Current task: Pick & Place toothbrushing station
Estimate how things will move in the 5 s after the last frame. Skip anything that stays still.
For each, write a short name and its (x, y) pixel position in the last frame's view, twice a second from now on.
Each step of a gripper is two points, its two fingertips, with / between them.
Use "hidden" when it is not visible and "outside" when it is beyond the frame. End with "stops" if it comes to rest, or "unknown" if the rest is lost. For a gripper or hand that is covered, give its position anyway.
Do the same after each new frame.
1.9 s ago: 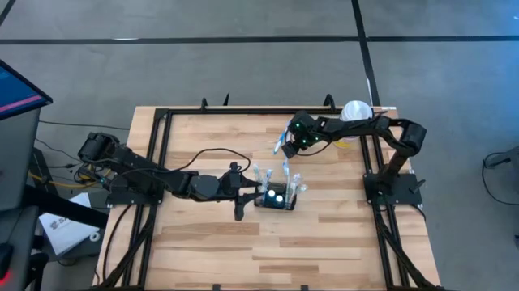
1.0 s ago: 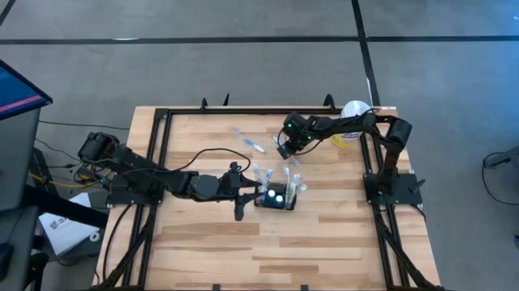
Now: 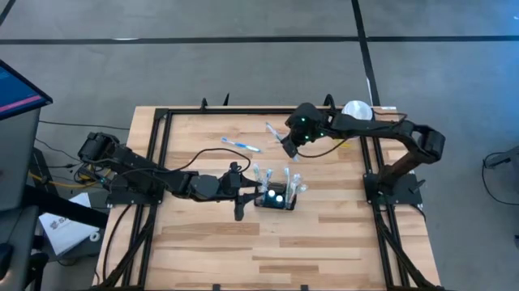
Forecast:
blue and white toothbrush: (282, 141) (280, 139) (279, 131) (276, 133) (272, 142) (267, 151) (262, 157) (260, 159) (258, 160) stops
robot's left gripper: (262, 185)/(264, 193) (263, 183)/(264, 191) (262, 171)/(263, 180) (261, 166)/(261, 171) (257, 159)/(256, 160) (261, 168)/(260, 168) (263, 173)/(262, 172) (265, 176)/(264, 176) (265, 175)/(265, 175) (264, 173)/(264, 174) (263, 171)/(263, 171)
robot's right gripper: (282, 142)/(282, 142) (281, 140)/(281, 140) (282, 132)/(282, 132) (278, 133)/(278, 133) (274, 146)/(274, 146) (271, 155)/(271, 155) (264, 162)/(264, 162) (264, 163)/(264, 163) (260, 167)/(260, 167) (259, 166)/(259, 166) (261, 161)/(261, 160)

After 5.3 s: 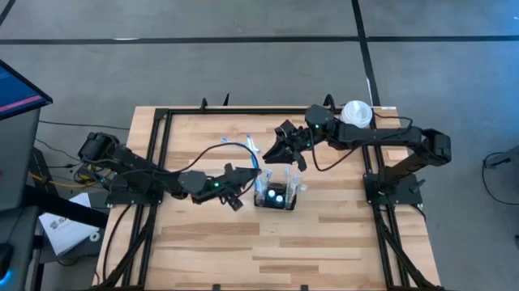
blue and white toothbrush: (254, 158) (247, 157) (235, 162) (237, 174) (240, 181) (244, 182) (248, 184) (252, 185) (255, 188) stops
robot's left gripper: (262, 171)/(262, 171) (254, 161)/(254, 162) (244, 163)/(244, 164) (245, 176)/(245, 177) (242, 180)/(242, 180) (247, 183)/(247, 184) (251, 181)/(251, 182) (255, 182)/(255, 183) (258, 186)/(258, 187) (262, 190)/(262, 191) (262, 191)/(262, 192)
robot's right gripper: (265, 162)/(263, 159) (267, 163)/(266, 160) (268, 164)/(266, 161) (268, 164)/(266, 161) (268, 171)/(266, 168) stops

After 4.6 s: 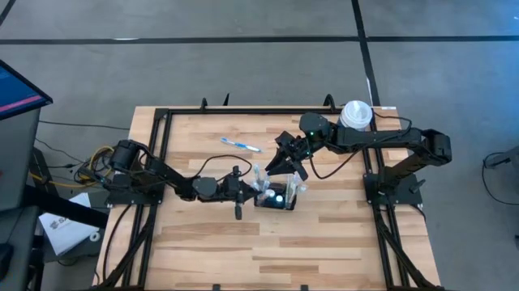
robot's left gripper: (262, 190)/(262, 191) (262, 191)/(262, 192) (261, 188)/(262, 193) (260, 180)/(261, 191) (254, 168)/(256, 180) (240, 150)/(244, 161) (229, 135)/(235, 143) (220, 128)/(227, 133) (210, 133)/(217, 137) (207, 136)/(214, 140) (211, 141)/(217, 146)

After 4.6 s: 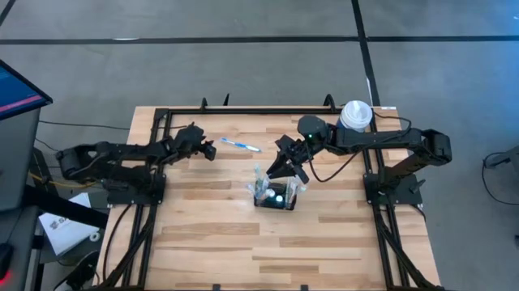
blue and white toothbrush: (242, 145) (242, 145) (242, 145) (243, 145) (245, 147) (250, 150) (246, 153) (240, 156) (235, 158) (231, 160) (230, 167)
robot's left gripper: (206, 136)/(213, 140) (211, 142)/(217, 148) (214, 140)/(219, 146) (218, 140)/(222, 146) (222, 144)/(223, 146) (226, 151)/(226, 151) (229, 146)/(229, 146) (228, 142)/(228, 142) (226, 139)/(226, 139) (225, 143)/(225, 143) (226, 157)/(226, 157)

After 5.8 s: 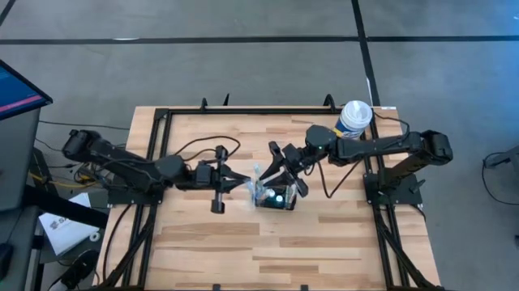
blue and white toothbrush: (251, 191) (255, 191) (255, 189) (252, 191) (256, 188) (257, 191) (259, 192) (270, 189) (285, 184) (294, 168) (298, 161)
robot's left gripper: (251, 178)/(251, 178) (256, 178)/(256, 178) (257, 179)/(257, 179) (262, 179)/(262, 179) (262, 177)/(262, 177) (262, 177)/(262, 177) (262, 178)/(262, 178) (255, 172)/(255, 172) (253, 180)/(253, 180) (251, 188)/(251, 188) (251, 189)/(251, 189)
robot's right gripper: (263, 184)/(260, 179) (264, 191)/(261, 186) (264, 191)/(261, 186) (263, 192)/(259, 187) (257, 191)/(254, 186) (257, 190)/(255, 187) (257, 191)/(257, 190) (267, 187)/(266, 187) (282, 179)/(282, 179) (291, 158)/(291, 158) (300, 143)/(300, 143)

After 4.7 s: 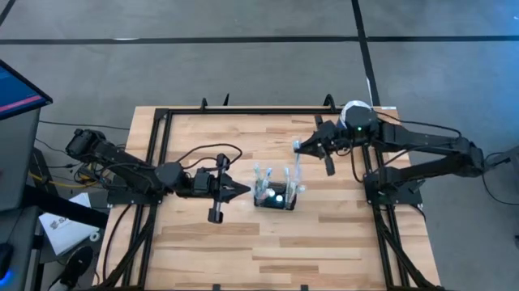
blue and white toothbrush: (297, 160) (299, 161) (300, 165) (299, 174) (299, 178) (297, 181) (293, 185) stops
robot's right gripper: (294, 151)/(294, 151) (301, 143)/(301, 143) (300, 157)/(300, 157) (299, 166)/(298, 166) (300, 168)/(300, 168) (297, 175)/(297, 175) (294, 180)/(294, 180) (295, 183)/(295, 183) stops

